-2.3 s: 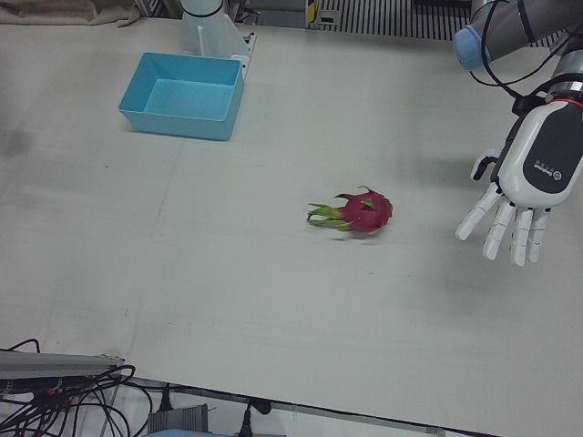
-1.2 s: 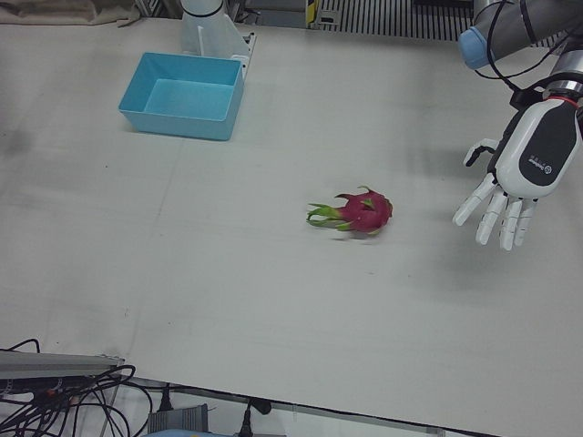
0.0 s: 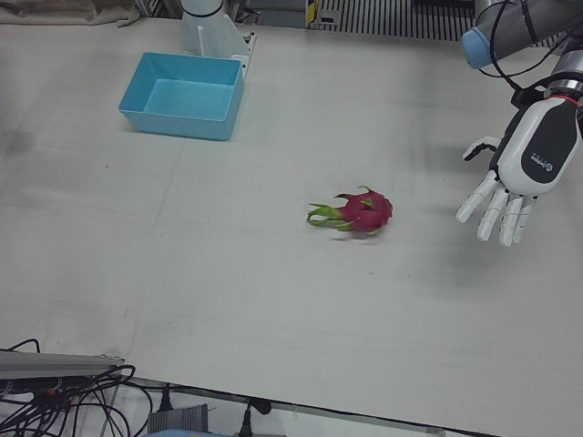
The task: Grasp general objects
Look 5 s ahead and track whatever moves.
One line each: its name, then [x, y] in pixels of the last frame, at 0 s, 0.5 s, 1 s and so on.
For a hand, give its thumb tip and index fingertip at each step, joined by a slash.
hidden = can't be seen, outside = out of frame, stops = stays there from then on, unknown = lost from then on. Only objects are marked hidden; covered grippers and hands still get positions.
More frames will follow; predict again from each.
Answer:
five-fingered robot hand: [465, 158]/[459, 219] [466, 161]/[460, 220] [467, 162]/[460, 221] [468, 163]/[460, 221] [469, 158]/[459, 212] [469, 153]/[458, 201] [471, 149]/[457, 191] [487, 161]/[484, 194] [503, 174]/[511, 198] [500, 192]/[516, 218] [497, 210]/[521, 239]

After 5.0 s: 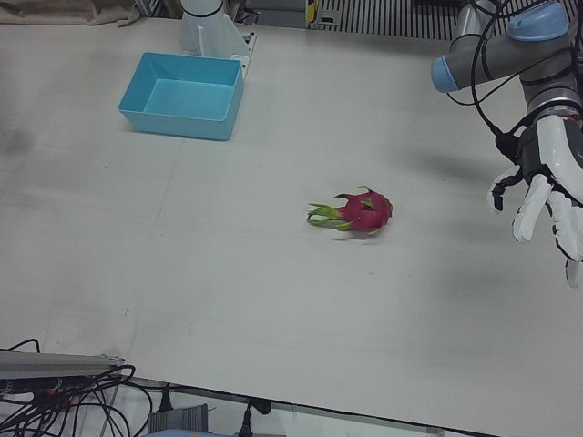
five-fingered robot hand: [496, 211]/[521, 240] [469, 190]/[491, 213] [423, 164]/[422, 189] [377, 138]/[353, 164] [377, 144]/[347, 171] [381, 153]/[346, 181] [377, 151]/[349, 188] [377, 153]/[352, 192] [375, 158]/[347, 195] [372, 163]/[341, 197] [370, 168]/[338, 203]

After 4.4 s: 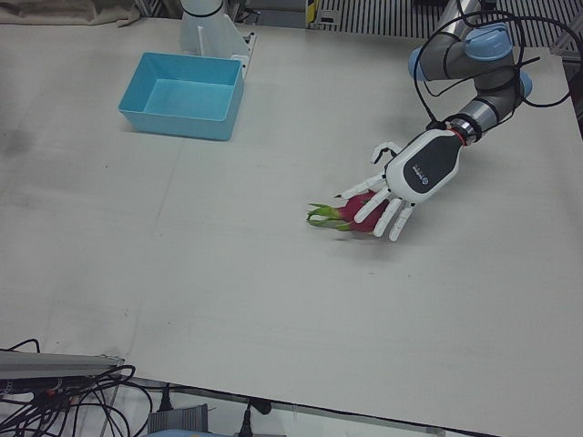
pink dragon fruit: [358, 212] [358, 212] [358, 212] [358, 212] [358, 212] [358, 212] [358, 212] [359, 212] [360, 212] [362, 208] [365, 201]
five-fingered robot hand: [373, 162]/[342, 197] [370, 167]/[338, 202] [367, 173]/[335, 207] [365, 178]/[332, 213] [364, 180]/[332, 214] [364, 183]/[332, 216] [366, 185]/[332, 216] [370, 187]/[334, 216] [374, 189]/[335, 215] [375, 188]/[340, 210] [374, 184]/[348, 201]

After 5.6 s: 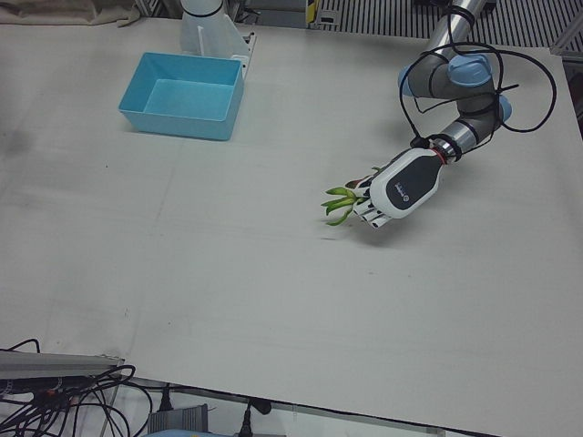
pink dragon fruit: [368, 194] [354, 175] [341, 147] [327, 112] [311, 81] [265, 82] [230, 76] [207, 62] [188, 49] [181, 40] [179, 54]
five-fingered robot hand: [373, 180]/[356, 191] [365, 155]/[349, 167] [355, 125]/[342, 138] [343, 93]/[335, 105] [329, 63]/[324, 75] [281, 65]/[276, 78] [245, 61]/[239, 74] [222, 49]/[217, 61] [202, 38]/[197, 49] [193, 32]/[187, 40] [219, 65]/[212, 75]

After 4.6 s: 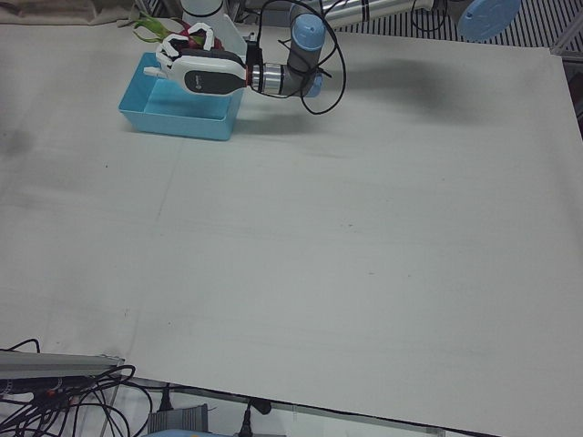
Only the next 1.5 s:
pink dragon fruit: [179, 38] [179, 59] [178, 80] [178, 98]
five-fingered robot hand: [190, 30]/[185, 38] [229, 77]/[221, 87] [268, 124]/[257, 136] [302, 166]/[289, 178]

